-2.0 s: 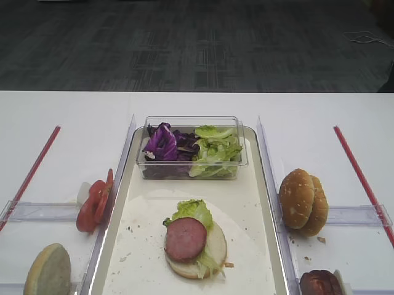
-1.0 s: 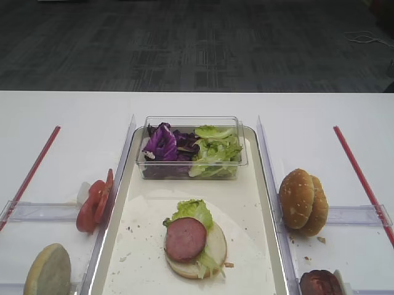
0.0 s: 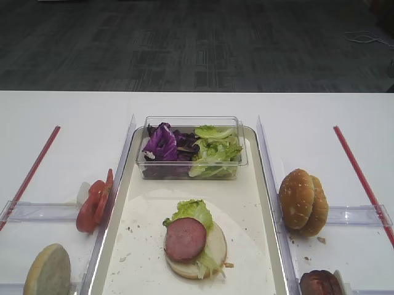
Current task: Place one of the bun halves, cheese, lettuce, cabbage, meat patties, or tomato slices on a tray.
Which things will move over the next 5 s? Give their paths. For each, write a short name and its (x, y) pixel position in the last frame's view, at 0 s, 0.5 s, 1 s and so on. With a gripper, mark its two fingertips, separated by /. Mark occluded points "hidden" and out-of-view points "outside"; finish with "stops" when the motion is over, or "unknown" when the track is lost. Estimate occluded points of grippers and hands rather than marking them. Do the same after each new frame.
robot's left gripper: outside outside outside outside/(26, 69) (11, 73)/(44, 73) (19, 77)/(51, 75) (78, 81)/(109, 80) (138, 107)/(166, 107) (156, 123)/(182, 122) (160, 141)/(185, 141) (165, 146)/(186, 146)

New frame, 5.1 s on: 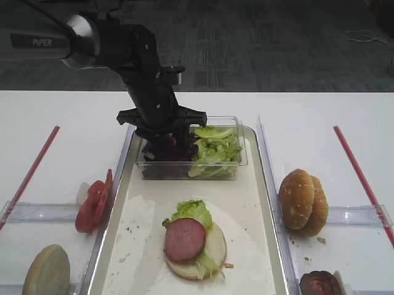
purple cabbage leaf: (166, 144) (166, 145) (166, 146) (167, 137) (170, 125) (171, 119) (175, 111) (198, 102) (200, 125) (189, 161) (178, 196)
robot's left gripper: (166, 146)/(186, 147) (170, 151)/(182, 151) (174, 152)/(178, 152) (173, 143)/(177, 144) (173, 130)/(177, 130) (174, 122)/(178, 123) (178, 121)/(181, 121) (204, 100)/(208, 100) (215, 109)/(220, 110) (192, 156)/(197, 157) (176, 200)/(180, 202)

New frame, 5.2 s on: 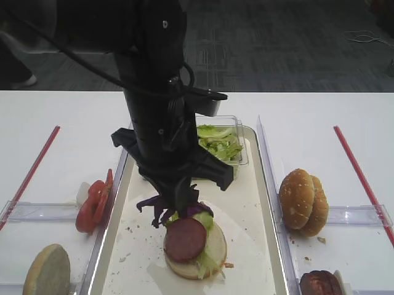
purple cabbage leaf: (175, 208) (183, 208) (186, 209) (186, 213) (187, 215) (186, 217) (186, 220) (183, 226) (179, 230) stops
robot's left gripper: (174, 203)/(179, 205) (187, 206)/(191, 208) (193, 203)/(197, 205) (191, 214)/(196, 216) (192, 213)/(196, 215) (191, 214)/(196, 216) (191, 216)/(197, 218) (187, 216)/(200, 221) (181, 213)/(207, 223) (175, 211)/(207, 223) (172, 211)/(203, 223)

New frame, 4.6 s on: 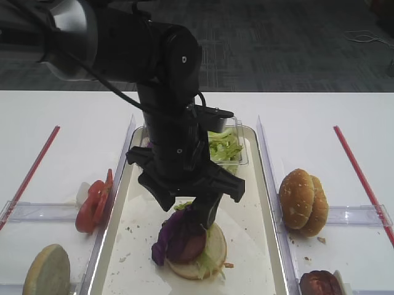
robot's left gripper: (175, 210)/(207, 223) (172, 209)/(204, 222) (188, 177)/(221, 187) (192, 172)/(226, 182) (183, 156)/(217, 163) (143, 123)/(176, 126) (97, 106)/(129, 108) (88, 103)/(119, 105) (75, 100)/(107, 101) (63, 95)/(95, 97) (45, 92)/(78, 94)

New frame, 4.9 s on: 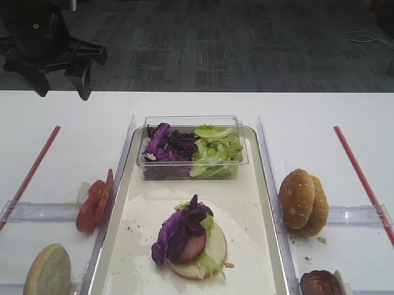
robot's left gripper: (50, 93)/(83, 95) (18, 88)/(51, 89) outside/(19, 105) outside outside outside outside stops

